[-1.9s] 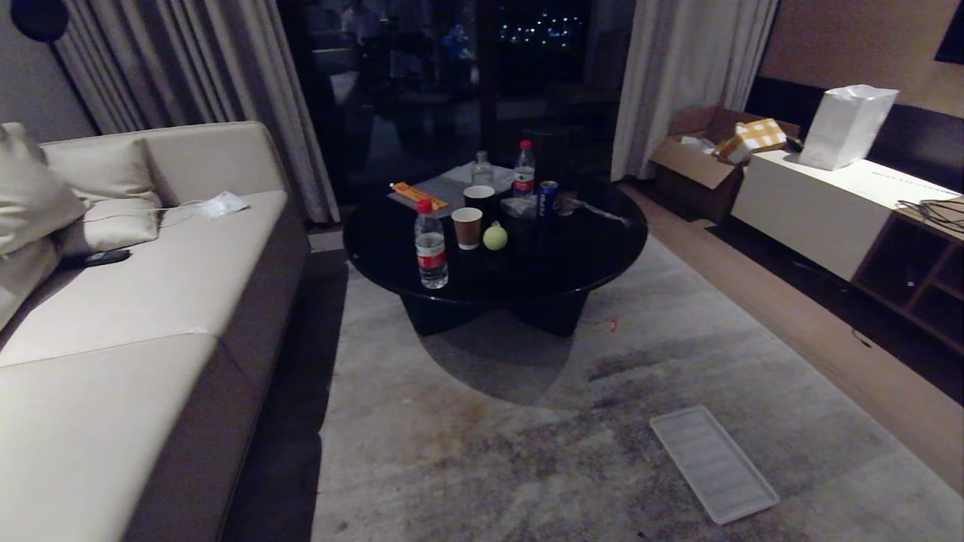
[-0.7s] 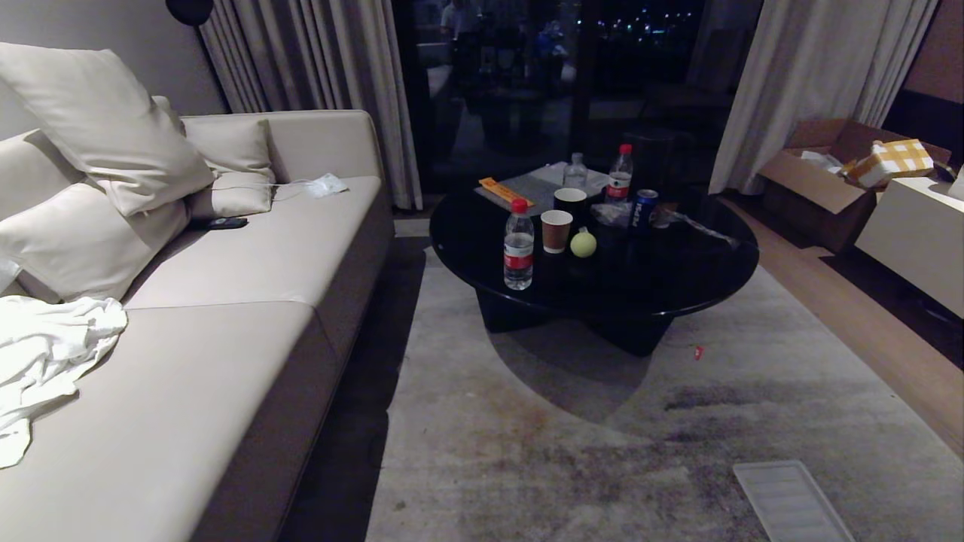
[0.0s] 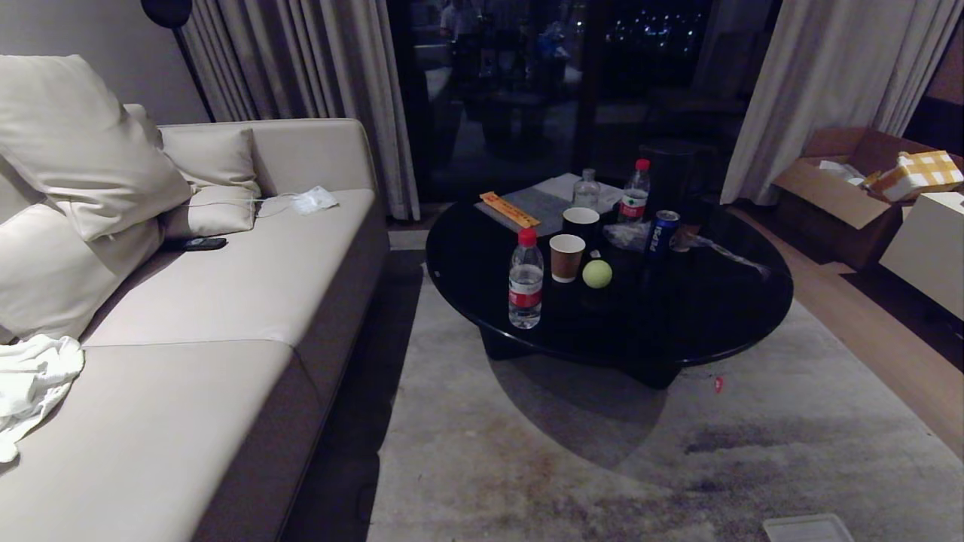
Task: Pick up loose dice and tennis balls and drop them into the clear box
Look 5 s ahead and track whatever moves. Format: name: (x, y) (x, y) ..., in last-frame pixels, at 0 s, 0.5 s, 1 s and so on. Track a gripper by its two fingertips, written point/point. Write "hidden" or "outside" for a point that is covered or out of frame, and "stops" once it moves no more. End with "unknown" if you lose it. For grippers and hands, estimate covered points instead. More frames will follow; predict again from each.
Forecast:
yellow-green tennis ball: (597, 274) (609, 301) (626, 333) (639, 361) (652, 389) (662, 396) (676, 388) (691, 384) (706, 382) stops

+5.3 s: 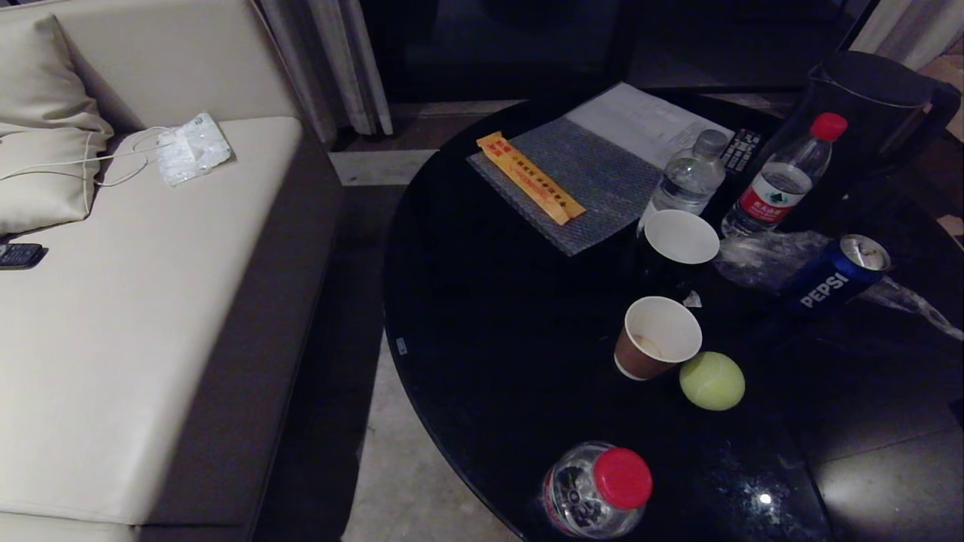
yellow-green tennis ball: (712, 381) (712, 381) (712, 381) (712, 381) (712, 381) (712, 381) (715, 383) (763, 413) (882, 490) hidden hidden
robot's right gripper: outside (858, 412)/(859, 412) (761, 407)/(790, 396) (714, 394)/(757, 367) (693, 395)/(738, 361) (679, 389)/(727, 354) (685, 386)/(717, 363) (717, 400)/(748, 380) (834, 464)/(879, 450) outside outside

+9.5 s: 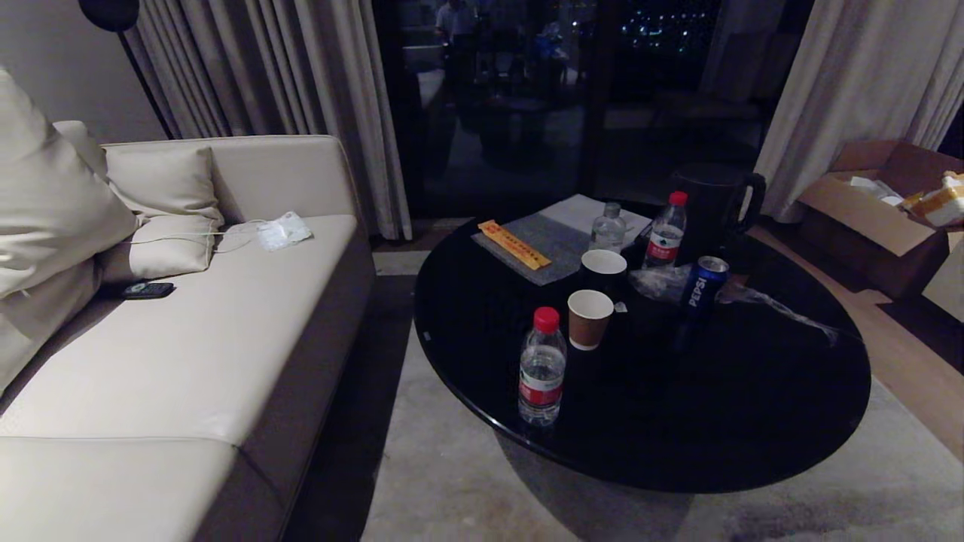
pink die: hidden hidden hidden hidden hidden hidden hidden hidden (729, 517) (645, 472) (597, 452)
dark green die: hidden hidden hidden hidden hidden hidden hidden hidden (765, 534) (681, 490) (631, 465)

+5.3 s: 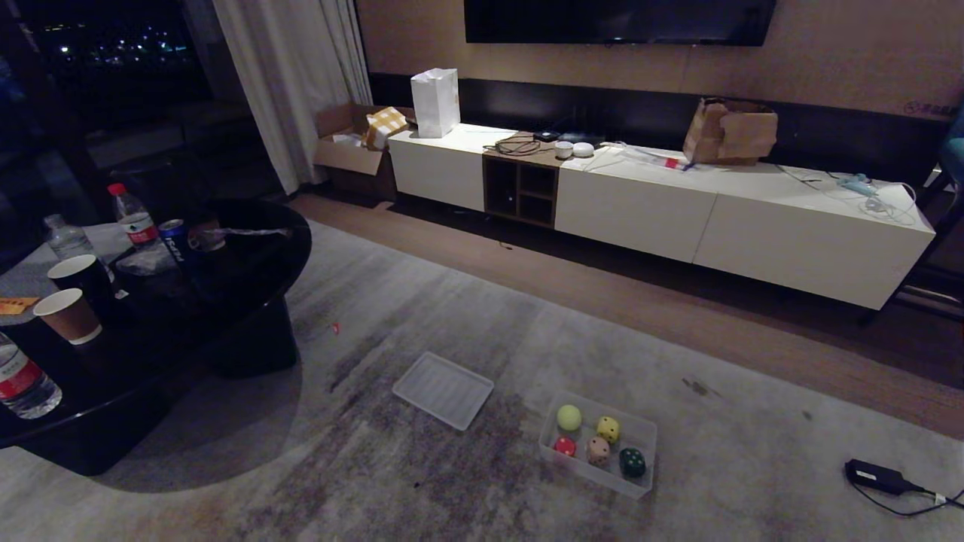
pink die: (598, 449) (599, 427) (601, 405) (603, 385) (607, 363) (612, 343) (619, 324) (626, 310) (633, 297) (640, 285) (640, 285)
dark green die: (633, 462) (634, 440) (635, 418) (639, 397) (645, 378) (650, 359) (658, 339) (666, 326) (675, 314) (682, 303) (682, 303)

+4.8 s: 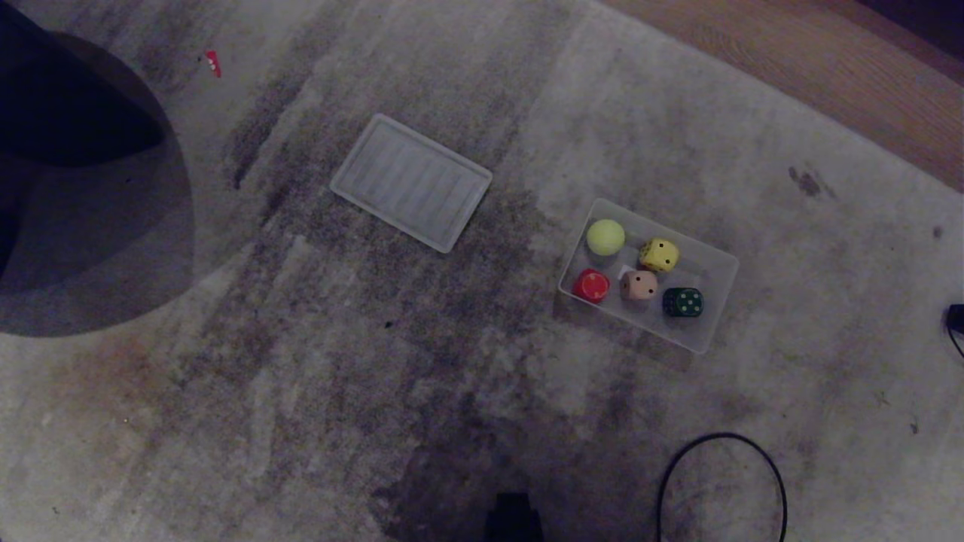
yellow-green tennis ball: hidden hidden (959, 391) (804, 326) (703, 288) (684, 294) (665, 301) (654, 312) stops
robot's right gripper: outside outside (921, 371)/outside (746, 287)/(780, 304) (678, 262)/(704, 279) (663, 280)/(692, 298) (656, 284)/(695, 307) (658, 264)/(698, 292) (682, 313)/(715, 329) (799, 386)/(801, 387) (951, 538)/(953, 538)

